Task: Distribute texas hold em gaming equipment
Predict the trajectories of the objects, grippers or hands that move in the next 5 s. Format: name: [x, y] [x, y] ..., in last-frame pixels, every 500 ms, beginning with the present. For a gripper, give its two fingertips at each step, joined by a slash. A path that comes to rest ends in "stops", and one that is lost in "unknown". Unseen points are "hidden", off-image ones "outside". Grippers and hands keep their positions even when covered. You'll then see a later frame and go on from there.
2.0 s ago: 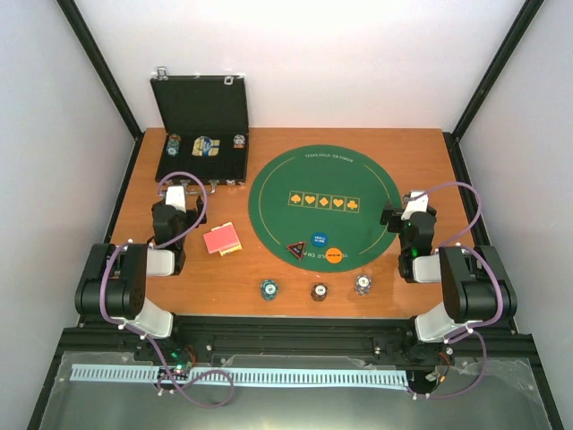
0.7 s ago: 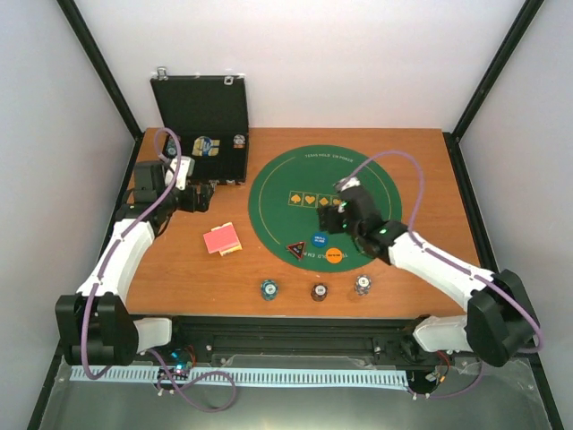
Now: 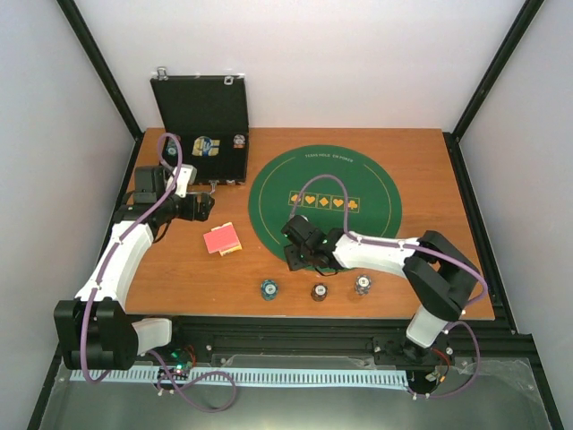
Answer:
robot's right gripper: [288, 257]/[305, 251] [290, 260]/[306, 254] [284, 253]/[296, 247] [260, 228]/[272, 223] [267, 215]/[279, 211] [300, 232]/[317, 228] [310, 244]/[325, 241] [313, 248]/[327, 245] [317, 232]/[327, 231] [318, 195]/[327, 195] [320, 174]/[329, 174]

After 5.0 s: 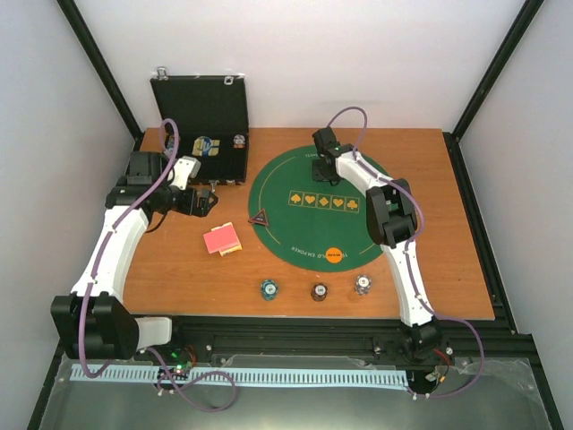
orange big blind button: [334, 255] [334, 255] [334, 255] [334, 255] hidden hidden hidden hidden [364, 245] stops
robot's right gripper: [321, 176]/[330, 176] [318, 174]/[332, 174] [314, 220]/[331, 217] [322, 244]/[340, 240] [323, 257]/[342, 253] [333, 255]/[349, 253] [356, 246]/[372, 248] [340, 236]/[365, 234] [273, 281]/[301, 263] [257, 296]/[281, 276] [257, 297]/[277, 280]

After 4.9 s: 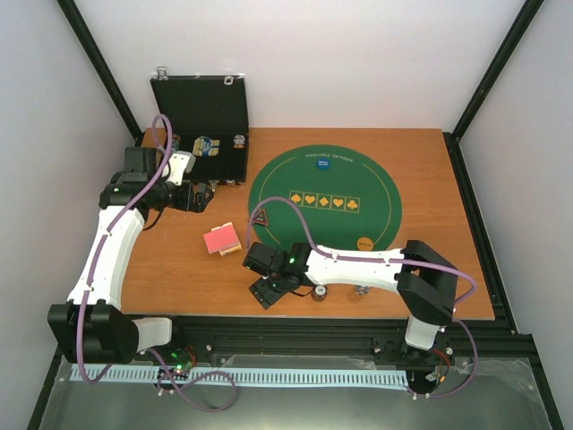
robot's right gripper: [258, 297]/[279, 279] [259, 297]/[276, 282] [259, 296]/[275, 282] [260, 294]/[274, 283] [261, 293]/[272, 283] [262, 291]/[273, 282] [257, 261]/[269, 253] [273, 231]/[284, 225] [271, 232]/[281, 226] [270, 234]/[281, 227] [266, 228]/[283, 217]

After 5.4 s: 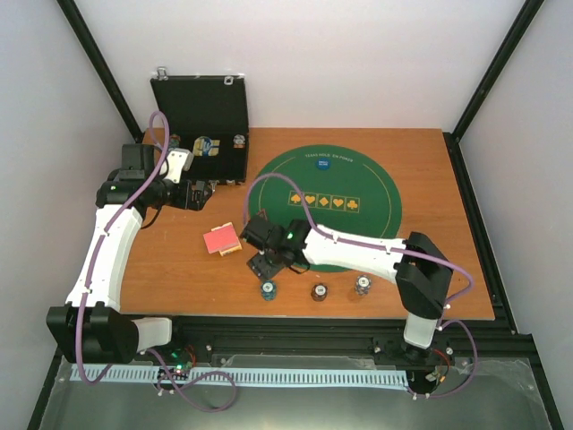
teal poker chip stack: [269, 289] hidden hidden hidden hidden hidden hidden hidden hidden [339, 170] [339, 170]
robot's right gripper: [258, 268]/[279, 251] [255, 290]/[275, 272] [257, 295]/[274, 280] [260, 295]/[272, 284] [263, 293]/[273, 283] [265, 265]/[276, 257] [315, 176]/[327, 173] [335, 175]/[346, 174] [332, 172]/[347, 171] [328, 167]/[350, 164] [265, 270]/[288, 254]

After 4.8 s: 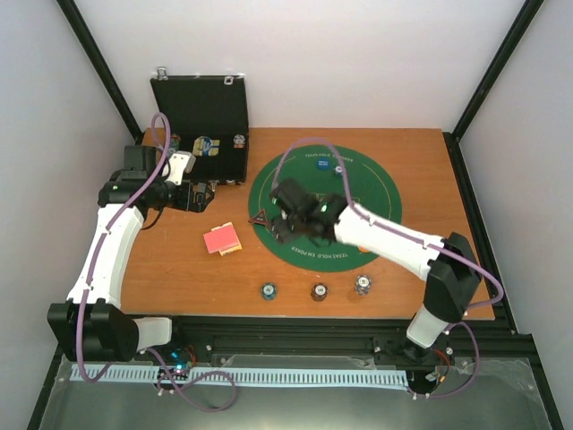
robot's right gripper: [275, 228]/[299, 215] [258, 289]/[281, 271] [258, 299]/[277, 284] [261, 301]/[277, 287] [261, 299]/[275, 288] [263, 299]/[275, 289] [262, 297]/[273, 288] [262, 296]/[273, 287] [267, 286]/[278, 277] [328, 254]/[341, 250] [341, 251]/[354, 248]

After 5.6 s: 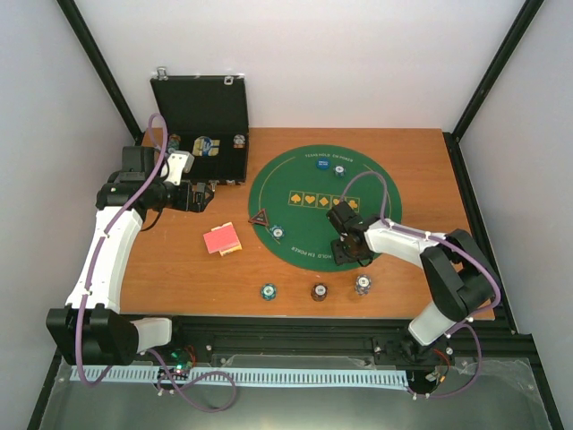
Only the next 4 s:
robot's right gripper: [339, 257]/[357, 253] [314, 256]/[337, 247] [305, 292]/[329, 279] [307, 297]/[329, 285] [312, 294]/[326, 286] [313, 291]/[326, 285] [301, 260]/[313, 254] [277, 218]/[289, 213] [270, 218]/[281, 213]

